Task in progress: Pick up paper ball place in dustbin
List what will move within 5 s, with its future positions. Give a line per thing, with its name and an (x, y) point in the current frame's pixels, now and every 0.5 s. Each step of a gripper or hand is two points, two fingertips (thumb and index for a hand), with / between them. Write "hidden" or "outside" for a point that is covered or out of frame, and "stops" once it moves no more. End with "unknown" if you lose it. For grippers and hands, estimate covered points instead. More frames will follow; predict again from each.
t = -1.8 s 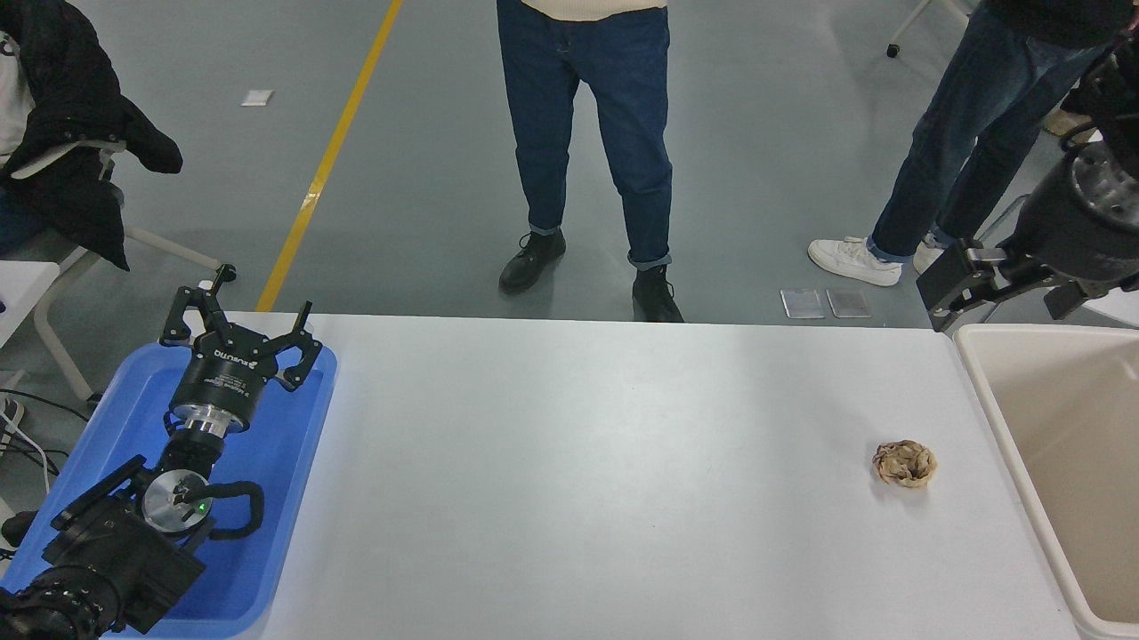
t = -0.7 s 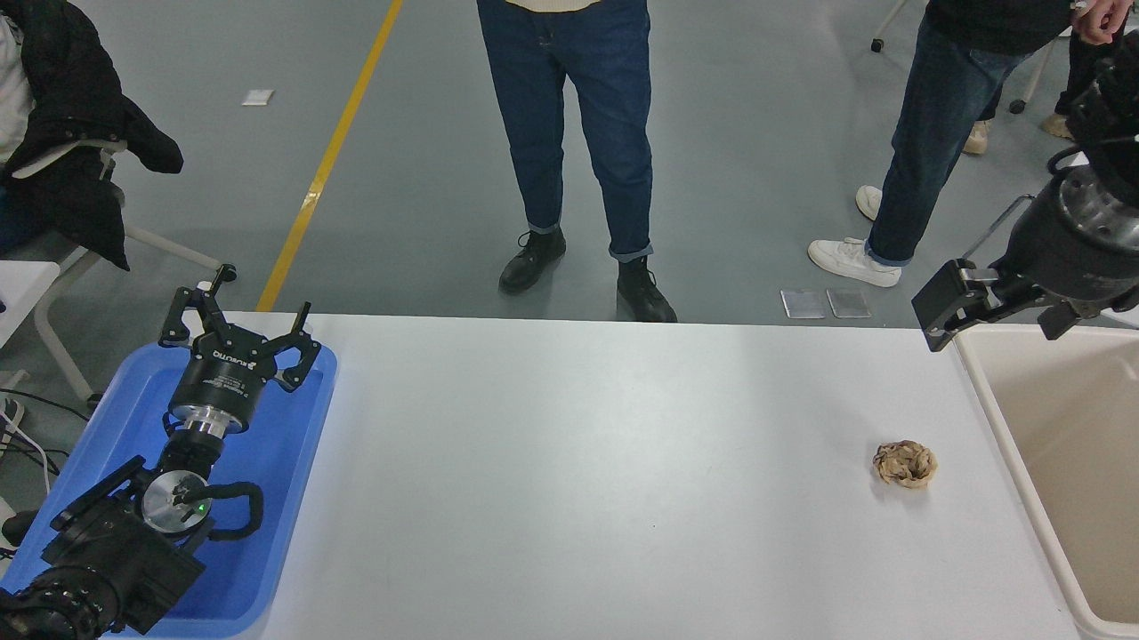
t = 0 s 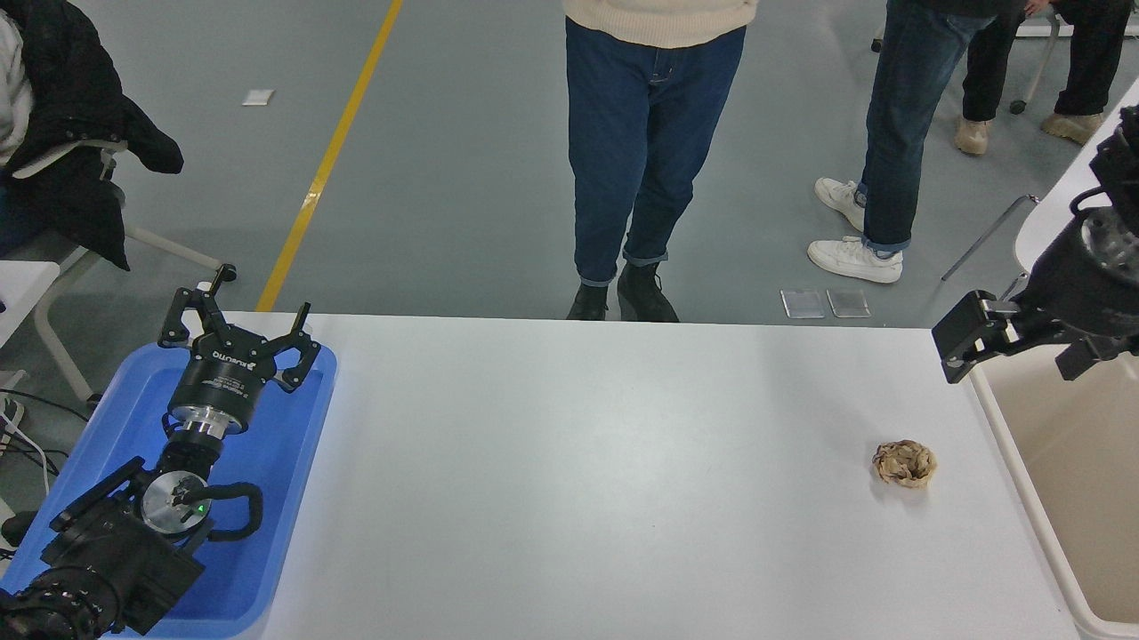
crumpled brown paper ball: (904, 464) (904, 464) (904, 464) (904, 464) (904, 464) (903, 465) (900, 468) (896, 478) (900, 495) (906, 499) (922, 427)
human hand on the left: outside (667, 5)/(664, 39) (688, 7)/(683, 43) (754, 3)/(751, 32) (789, 2)/(788, 30) (795, 8)/(792, 41) (793, 14)/(788, 50) (788, 16)/(782, 53) (782, 13)/(777, 49) stops
human hand on the right: outside (799, 5)/(801, 28) (820, 9)/(825, 35) (896, 16)/(899, 43) (937, 25)/(938, 53) (945, 32)/(945, 63) (944, 36)/(945, 67) (940, 37)/(942, 67) (935, 34)/(937, 65) stops
robot's right gripper: (950, 376)/(1057, 373) (974, 401)/(1081, 417) (931, 447)/(1020, 458) (906, 436)/(985, 448) (895, 443)/(970, 456) (893, 453)/(966, 471) (896, 466)/(925, 476) (902, 490)/(902, 490) (913, 495)/(913, 495) (919, 537)/(919, 537) (930, 445)/(930, 445)

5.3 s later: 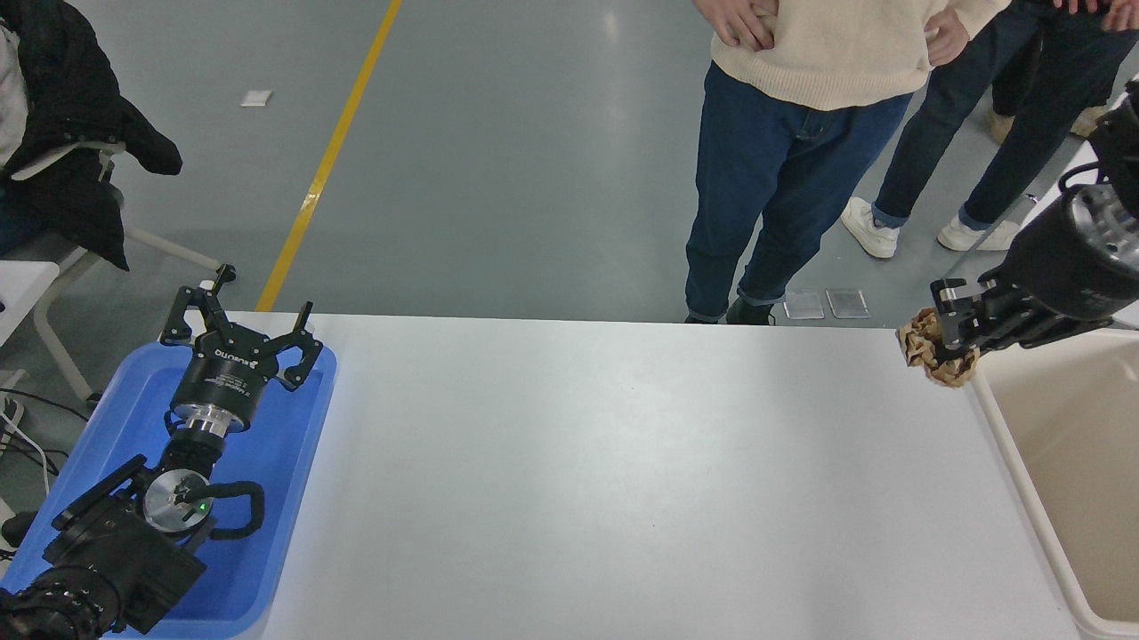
crumpled brown paper ball: (938, 347) (970, 310) (1128, 356) hidden hidden hidden hidden hidden hidden hidden hidden
human hand on the left: (776, 12)/(772, 46) (776, 11)/(772, 44) (759, 9)/(757, 44) (751, 12)/(749, 46) (737, 5)/(737, 37) (760, 4)/(758, 36) (857, 15)/(848, 46) (972, 26)/(953, 56) (1038, 44)/(1016, 72) (1077, 69)/(1052, 96) (1094, 101)/(1075, 125)
human hand on the right: (925, 27)/(929, 59) (925, 27)/(929, 57) (910, 27)/(913, 55) (895, 21)/(899, 48) (876, 20)/(883, 46) (897, 12)/(902, 37) (996, 26)/(999, 52) outside outside outside outside
robot's right gripper: (948, 363)/(948, 363) (978, 323)/(978, 323) outside outside outside outside outside outside outside (1121, 309)/(1127, 382) (1035, 229)/(992, 292)

